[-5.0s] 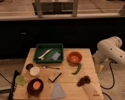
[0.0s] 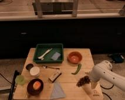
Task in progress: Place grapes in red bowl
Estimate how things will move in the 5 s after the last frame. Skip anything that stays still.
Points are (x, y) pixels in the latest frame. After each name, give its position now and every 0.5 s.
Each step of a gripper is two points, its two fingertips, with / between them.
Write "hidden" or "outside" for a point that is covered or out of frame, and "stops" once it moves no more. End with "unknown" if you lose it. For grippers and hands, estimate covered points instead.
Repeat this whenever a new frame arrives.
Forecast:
robot's right gripper: (93, 88)/(86, 74) (93, 88)/(86, 75) (93, 89)/(86, 75) (93, 89)/(86, 76) (93, 89)/(86, 76) (93, 90)/(86, 77) stops

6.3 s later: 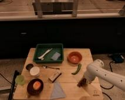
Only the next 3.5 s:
dark purple grapes: (83, 82) (83, 79) (84, 75) (84, 72) (84, 69) (84, 66) (85, 63) (85, 60)
robot's right gripper: (87, 83)/(85, 80) (88, 80)/(87, 79) (90, 78)/(89, 77) (91, 76)/(90, 75) (91, 71)/(90, 70) (90, 66)/(90, 65) (89, 61)/(88, 61) (87, 58)/(87, 57)

